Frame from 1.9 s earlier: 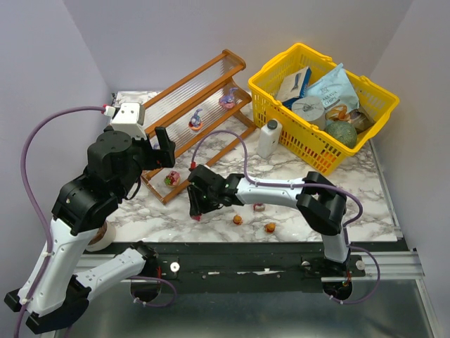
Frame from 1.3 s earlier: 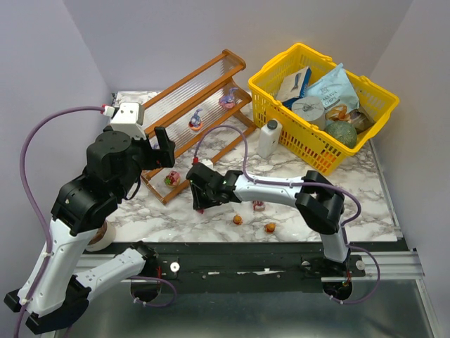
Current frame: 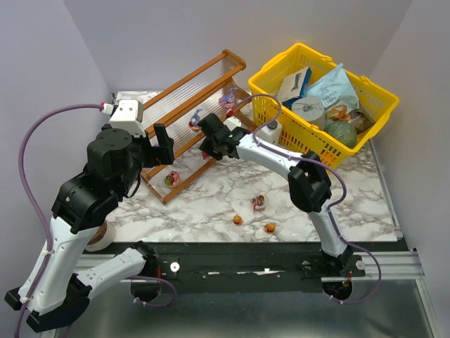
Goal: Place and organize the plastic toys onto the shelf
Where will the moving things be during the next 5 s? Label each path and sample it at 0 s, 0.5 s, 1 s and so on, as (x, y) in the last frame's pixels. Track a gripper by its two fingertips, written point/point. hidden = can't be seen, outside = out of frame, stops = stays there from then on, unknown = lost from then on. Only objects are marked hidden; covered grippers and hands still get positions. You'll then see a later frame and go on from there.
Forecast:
robot's right gripper: (203, 149)/(210, 153) (205, 153)/(212, 158) (203, 151)/(210, 156) (202, 151)/(208, 156) (202, 152)/(209, 157) (202, 151)/(211, 157) (202, 150)/(212, 158) (201, 150)/(212, 159) (200, 151)/(214, 161) (201, 151)/(214, 160) (209, 150)/(222, 159)

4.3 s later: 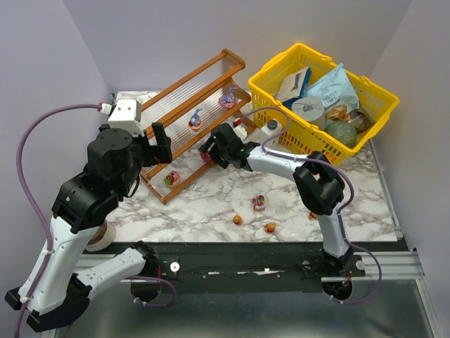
pink and white cake toy: (259, 203) (259, 203) (259, 203) (257, 203) (254, 204) hidden hidden hidden hidden hidden (269, 201)
robot's left gripper: (138, 139)/(169, 139) (138, 139)/(169, 139) (142, 138)/(173, 138) (155, 136)/(185, 138) stops
robot's right gripper: (200, 150)/(213, 160) (203, 150)/(216, 159) (240, 163)/(254, 172) (258, 189)/(272, 191) (252, 195)/(258, 194) (248, 196)/(252, 194) (245, 194)/(245, 194) (246, 209)/(246, 209) (256, 209)/(256, 209) (264, 205)/(264, 205) (261, 195)/(278, 199)

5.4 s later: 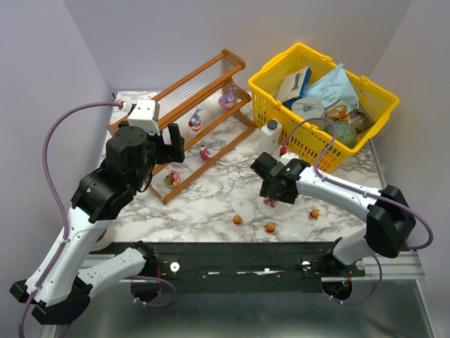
pink and white cake toy: (270, 201) (268, 199) (253, 191) (236, 173) (236, 175) (235, 175) (235, 175) (234, 174) (233, 169) (232, 165) (231, 139)
robot's left gripper: (153, 136)/(183, 139) (153, 136)/(183, 139) (153, 137)/(182, 139) (151, 137)/(181, 139) (150, 137)/(179, 139) (149, 137)/(179, 139) (149, 138)/(179, 140) (148, 138)/(178, 139) (148, 137)/(178, 139) (147, 137)/(177, 138) (148, 127)/(179, 128)
robot's right gripper: (268, 194)/(285, 199) (268, 192)/(276, 194) (251, 183)/(257, 182) (231, 167)/(235, 163) (228, 172)/(235, 166) (225, 169)/(240, 160) (223, 165)/(233, 159) (225, 170)/(237, 164) (227, 169)/(235, 165) (229, 158)/(236, 155) (228, 128)/(235, 125)

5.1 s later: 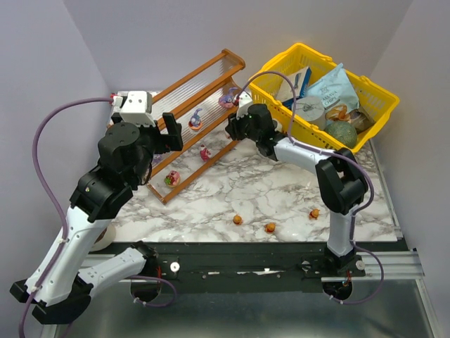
robot's left gripper: (149, 124)/(179, 124) (153, 114)/(184, 115) (151, 110)/(182, 112) (150, 110)/(181, 112) (149, 109)/(180, 111) (147, 108)/(179, 110) (146, 108)/(178, 110) stops
robot's right gripper: (227, 128)/(234, 124) (223, 129)/(230, 125) (222, 131)/(229, 128) (222, 132)/(229, 129) (221, 134)/(227, 131) (222, 136)/(229, 134) (219, 134)/(230, 131) (221, 136)/(233, 133) (223, 140)/(229, 139) (226, 146)/(226, 146) (229, 139)/(229, 139)

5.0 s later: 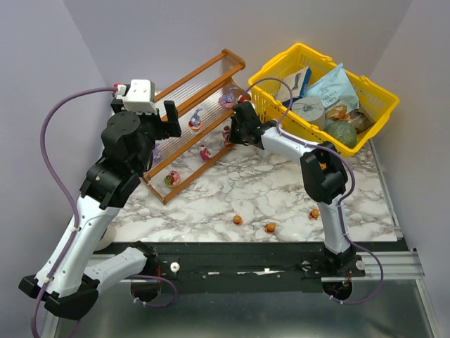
robot's left gripper: (144, 108)/(175, 110) (144, 108)/(175, 109) (145, 108)/(176, 110) (144, 109)/(175, 110) (144, 108)/(175, 109) (144, 107)/(175, 108) (143, 107)/(174, 108) (143, 107)/(174, 108) (142, 107)/(173, 108) (143, 110)/(174, 111) (153, 132)/(181, 135)
robot's right gripper: (229, 139)/(229, 139) (234, 139)/(234, 139) (233, 135)/(233, 135) (235, 143)/(235, 143) (225, 140)/(225, 140) (222, 138)/(222, 138) (221, 132)/(221, 132) (222, 132)/(222, 132) (222, 135)/(222, 135) (234, 131)/(242, 133) (230, 186)/(247, 177)

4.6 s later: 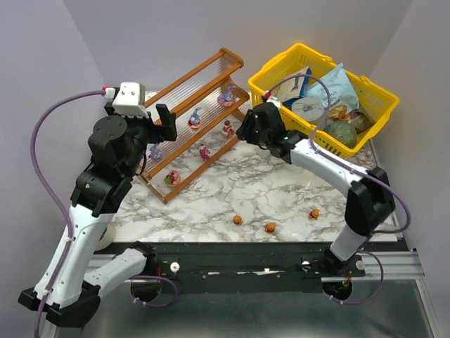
robot's left gripper: (143, 111)/(174, 112) (155, 135)/(182, 138) (162, 149)/(187, 148) (159, 148)/(184, 146) (157, 144)/(182, 142) (157, 139)/(183, 137) (154, 136)/(181, 134) (129, 118)/(159, 111) (131, 104)/(162, 96) stops
robot's right gripper: (237, 132)/(248, 135) (227, 194)/(243, 184) (231, 232)/(242, 215) (234, 235)/(242, 219) (238, 228)/(242, 219) (232, 223)/(236, 215) (230, 215)/(232, 211) (198, 145)/(203, 141) (197, 101)/(203, 97) (184, 96)/(189, 93) (179, 97)/(184, 94)

